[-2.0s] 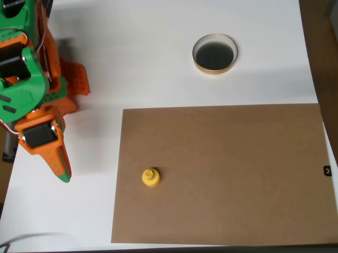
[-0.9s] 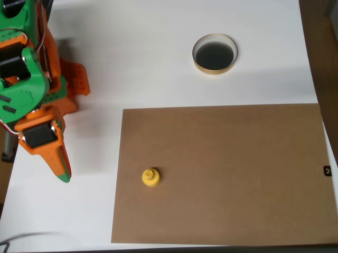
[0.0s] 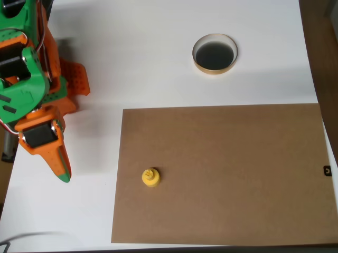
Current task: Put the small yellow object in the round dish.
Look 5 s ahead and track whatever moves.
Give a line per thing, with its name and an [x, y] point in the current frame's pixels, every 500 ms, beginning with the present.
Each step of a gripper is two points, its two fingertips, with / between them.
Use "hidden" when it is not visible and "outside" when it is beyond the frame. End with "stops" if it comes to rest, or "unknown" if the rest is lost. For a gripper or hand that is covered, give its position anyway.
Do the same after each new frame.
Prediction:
small yellow peg: [151, 178] [151, 178] [151, 178] [151, 178] [151, 178] [151, 178] [151, 178] [151, 178] [151, 178] [153, 178] [164, 168]
gripper: [68, 181]/[68, 181] [62, 184]/[60, 189] [60, 190]/[57, 199] [65, 205]/[64, 227] [105, 187]/[122, 209] [127, 185]/[150, 209] [137, 177]/[160, 198] [141, 170]/[161, 189] [148, 172]/[156, 180] [149, 172]/[157, 179] [160, 163]/[170, 168]

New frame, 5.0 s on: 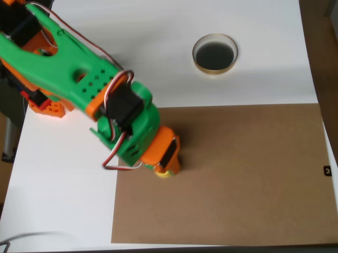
small yellow peg: [164, 168] [190, 131] [205, 90] [210, 60] [212, 54] [214, 48] [215, 48] [216, 52] stops
gripper: [160, 163]/[170, 168] [187, 131]/[199, 132] [199, 91]/[210, 90] [205, 61]/[215, 58] [209, 48]/[218, 45] [208, 49]/[218, 46] [208, 51]/[223, 46] [210, 55]/[234, 45] [188, 97]/[213, 88] [156, 157]/[182, 156] [122, 204]/[139, 218]

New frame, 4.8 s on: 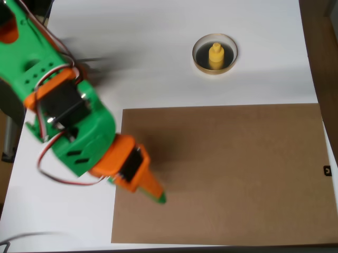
gripper: [138, 192]/[160, 201] [106, 203]/[117, 219] [88, 196]/[89, 214] [82, 183]/[80, 199] [84, 177]/[83, 185] [84, 175]/[84, 176] stops

